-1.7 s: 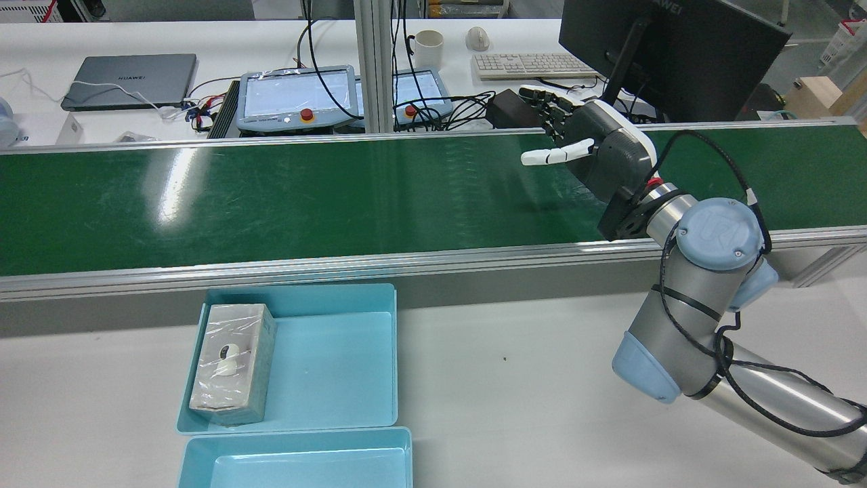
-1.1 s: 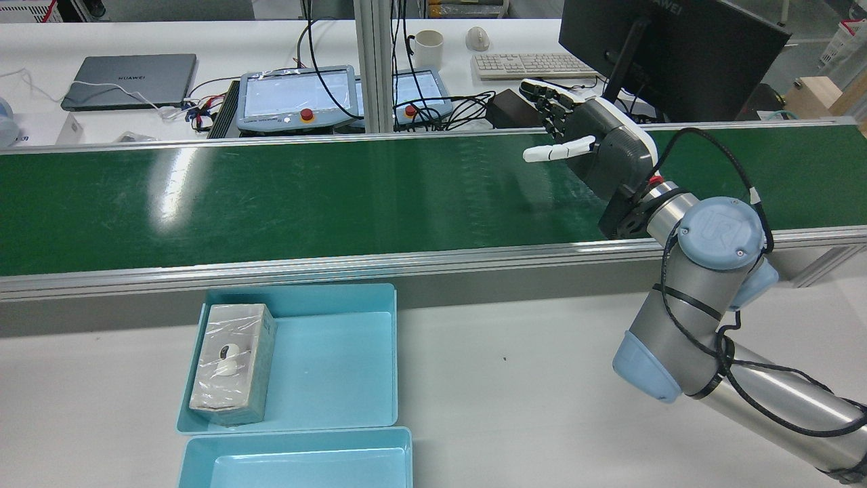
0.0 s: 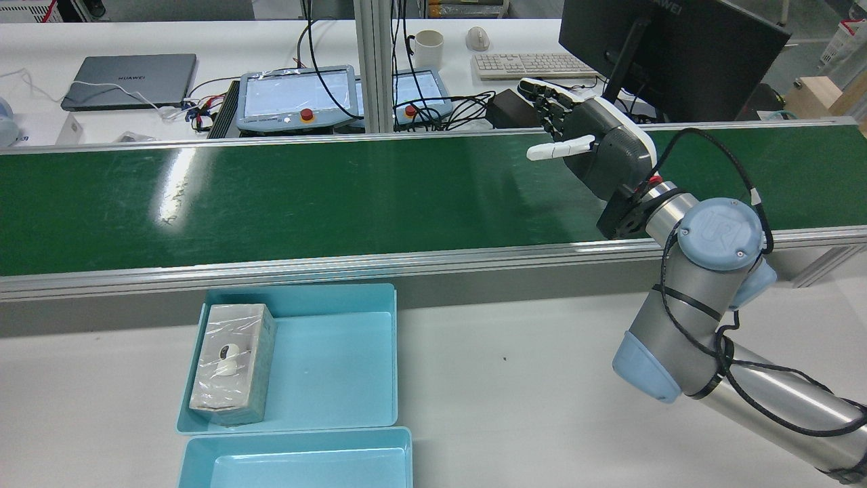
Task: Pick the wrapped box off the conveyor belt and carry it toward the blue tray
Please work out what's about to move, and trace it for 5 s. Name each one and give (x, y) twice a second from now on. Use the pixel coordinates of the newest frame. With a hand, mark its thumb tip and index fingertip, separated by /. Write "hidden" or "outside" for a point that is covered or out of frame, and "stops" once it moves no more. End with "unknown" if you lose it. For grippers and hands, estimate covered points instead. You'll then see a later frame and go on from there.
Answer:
plastic-wrapped white box: hidden hidden hidden hidden (4, 190) (8, 189) (12, 185) (27, 171) (46, 166) (65, 164) (87, 162)

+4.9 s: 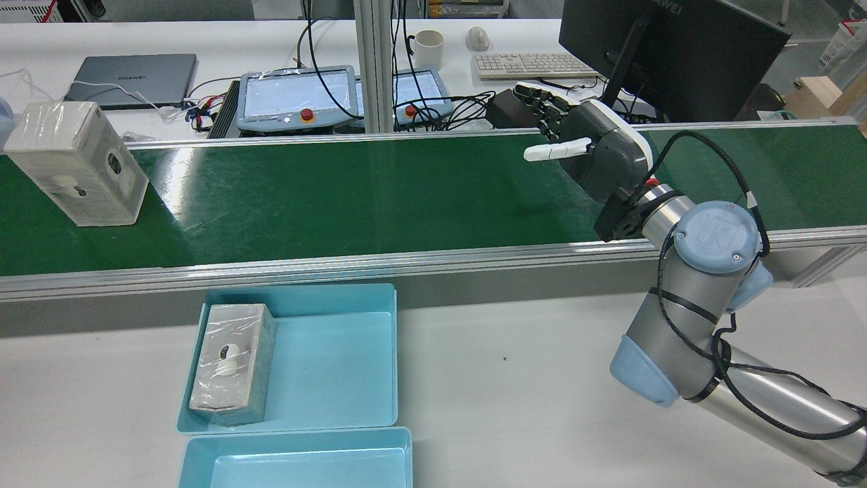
plastic-wrapped white box: (79, 163) (107, 161) (135, 160) (154, 160) (194, 157) (217, 156) (234, 156) (260, 155) (292, 154) (318, 153) (338, 152)

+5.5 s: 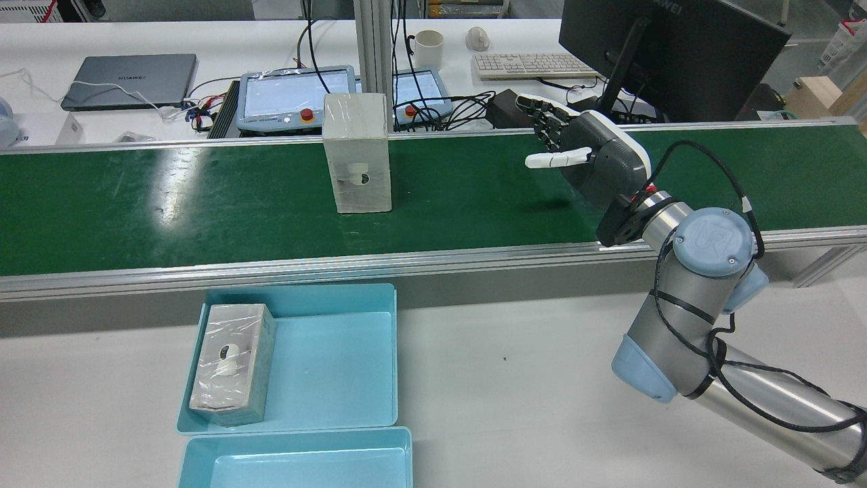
plastic-wrapped white box: (356, 152) (390, 150) (410, 149) (430, 148) (450, 148) (483, 147) (503, 146) (525, 145) (530, 148) (515, 138) (385, 173)
five-fingered robot hand: (527, 161)/(519, 102) (527, 161)/(519, 102) (528, 163)/(519, 102) (528, 163)/(519, 102) (528, 164)/(519, 102) (528, 167)/(521, 106) (527, 168)/(523, 107) (526, 169)/(524, 110) (524, 180)/(522, 118) (514, 173)/(509, 103) (397, 213)/(379, 125)

